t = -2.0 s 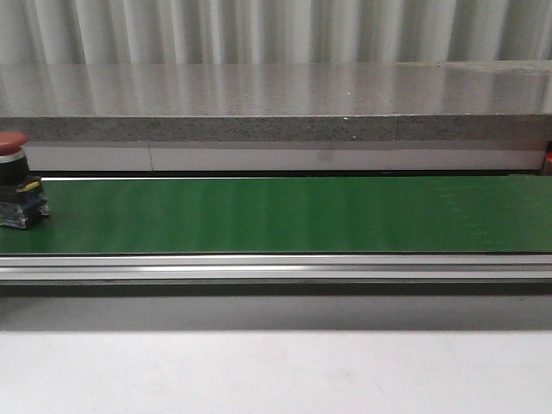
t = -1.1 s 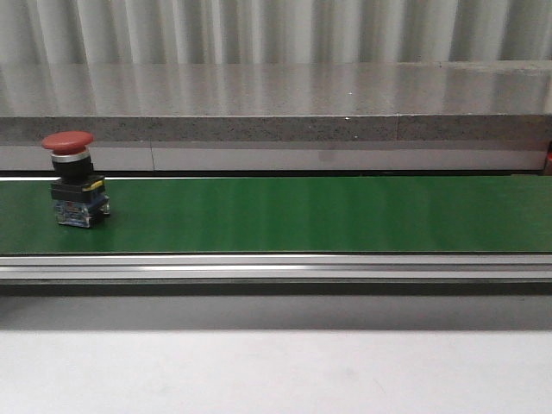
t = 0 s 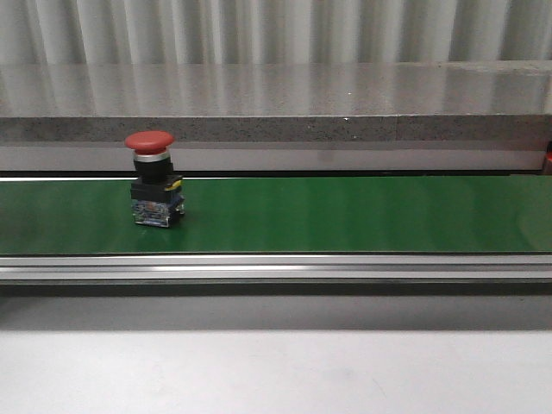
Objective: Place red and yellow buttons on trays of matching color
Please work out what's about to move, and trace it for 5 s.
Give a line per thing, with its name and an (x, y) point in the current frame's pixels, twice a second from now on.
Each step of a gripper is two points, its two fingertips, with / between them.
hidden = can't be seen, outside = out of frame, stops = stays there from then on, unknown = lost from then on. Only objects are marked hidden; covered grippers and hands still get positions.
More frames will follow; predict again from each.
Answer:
red mushroom push button: (155, 179) (190, 178) (224, 178) (259, 178) (293, 178) (328, 178) (364, 178) (402, 177) (436, 177) (473, 177) (511, 169)
yellow mushroom push button: hidden hidden hidden hidden hidden (34, 179) (69, 179) (104, 178) (137, 178) (171, 177) (204, 177)
black robot gripper: outside outside outside outside outside outside outside outside outside (463, 151)/(549, 142) (481, 157)/(550, 152)

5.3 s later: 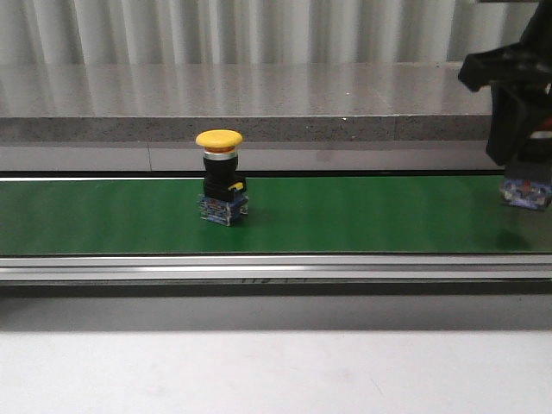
yellow mushroom push button: (222, 177) (256, 177) (289, 177) (324, 176) (357, 176) (391, 176) (425, 175) (461, 174) (498, 174) (532, 174) (547, 172)
black robot gripper: (497, 163)/(550, 160) outside outside outside outside outside outside outside outside (532, 151)/(550, 148) (535, 164)/(550, 162)

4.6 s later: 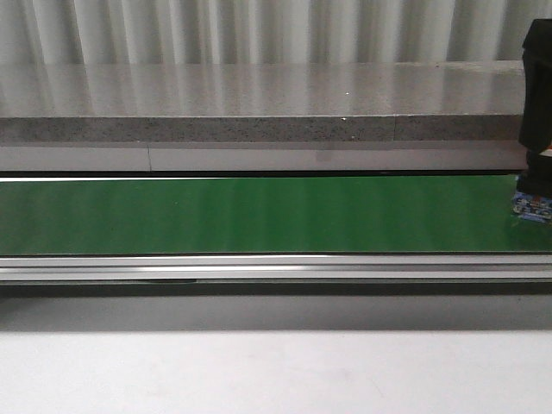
black robot gripper: (532, 151)/(550, 148) (536, 170)/(550, 167) outside outside outside outside outside outside outside outside outside

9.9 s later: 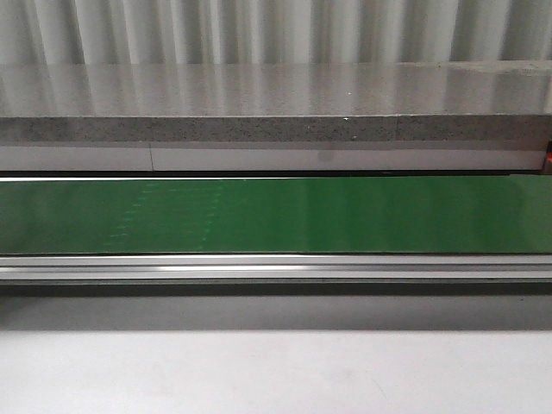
red mushroom push button: hidden hidden hidden hidden hidden (32, 182) (65, 182) (102, 181) (137, 181) (173, 180) (207, 180)

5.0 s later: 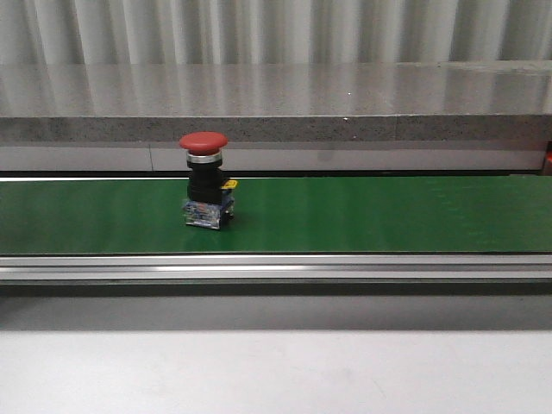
red mushroom push button: (207, 180) (241, 180) (278, 179) (315, 179) (352, 179) (386, 179) (421, 179) (456, 179) (491, 178) (520, 178) hidden
yellow mushroom push button: hidden hidden hidden (0, 183) (16, 178) (48, 178) (80, 178) (112, 178) (145, 177) (180, 177) (215, 176)

